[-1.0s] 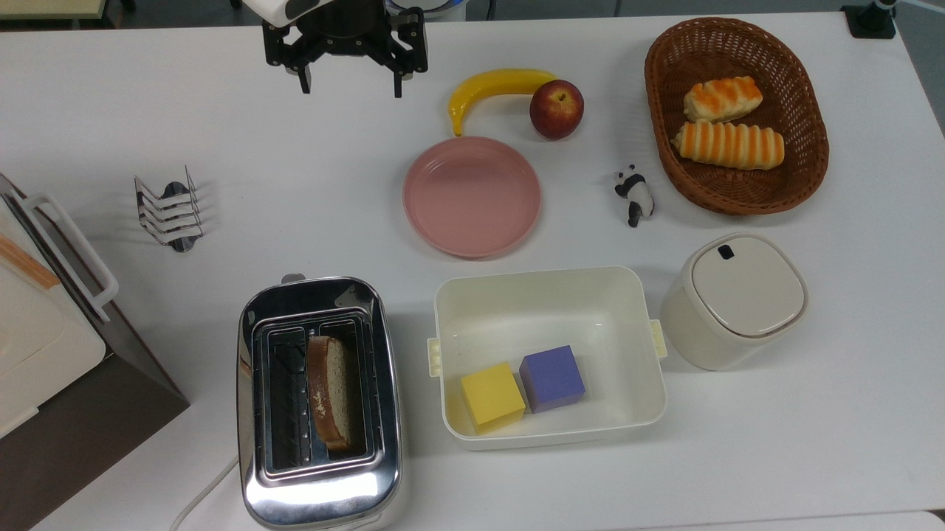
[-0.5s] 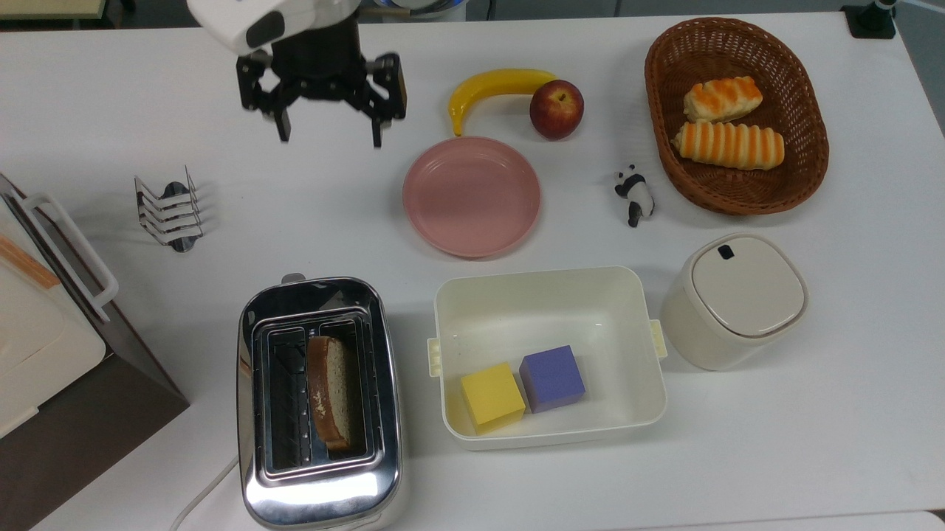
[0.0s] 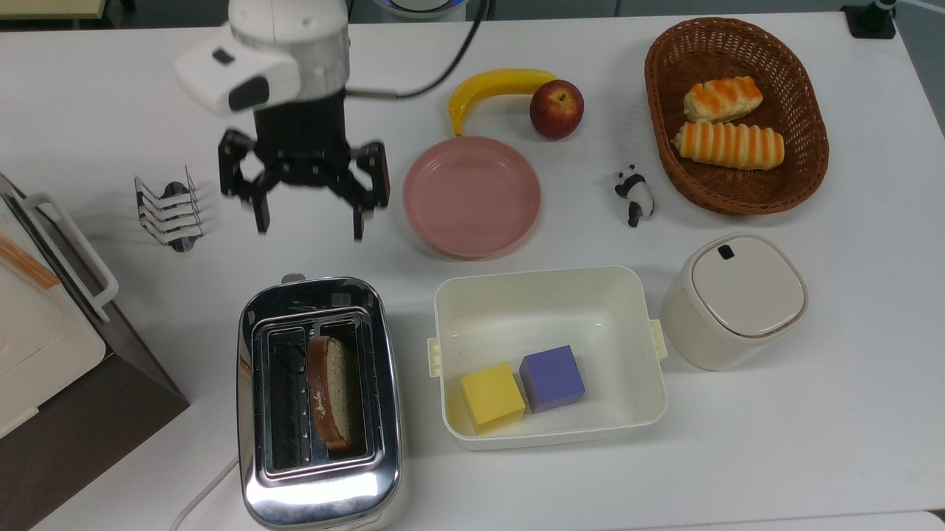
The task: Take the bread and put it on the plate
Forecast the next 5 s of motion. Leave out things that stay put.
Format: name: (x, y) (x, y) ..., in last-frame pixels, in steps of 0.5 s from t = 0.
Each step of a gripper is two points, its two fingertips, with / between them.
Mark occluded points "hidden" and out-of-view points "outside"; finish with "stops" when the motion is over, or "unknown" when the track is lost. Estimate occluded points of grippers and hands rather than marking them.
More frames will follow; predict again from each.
slice of brown bread: (332, 392) (332, 392) (331, 395) (324, 393) (311, 355) (305, 321) (355, 254) (422, 192) (465, 147) (472, 144) (450, 180)
gripper: (270, 221)/(357, 227) (256, 320)/(342, 327) (293, 353)/(329, 356) (306, 350)/(315, 351) (280, 300)/(287, 301) (273, 260)/(281, 261) (328, 204)/(335, 205) (387, 166)/(393, 166) (444, 121)/(450, 119) (456, 128)/(464, 123) (418, 162)/(467, 130)

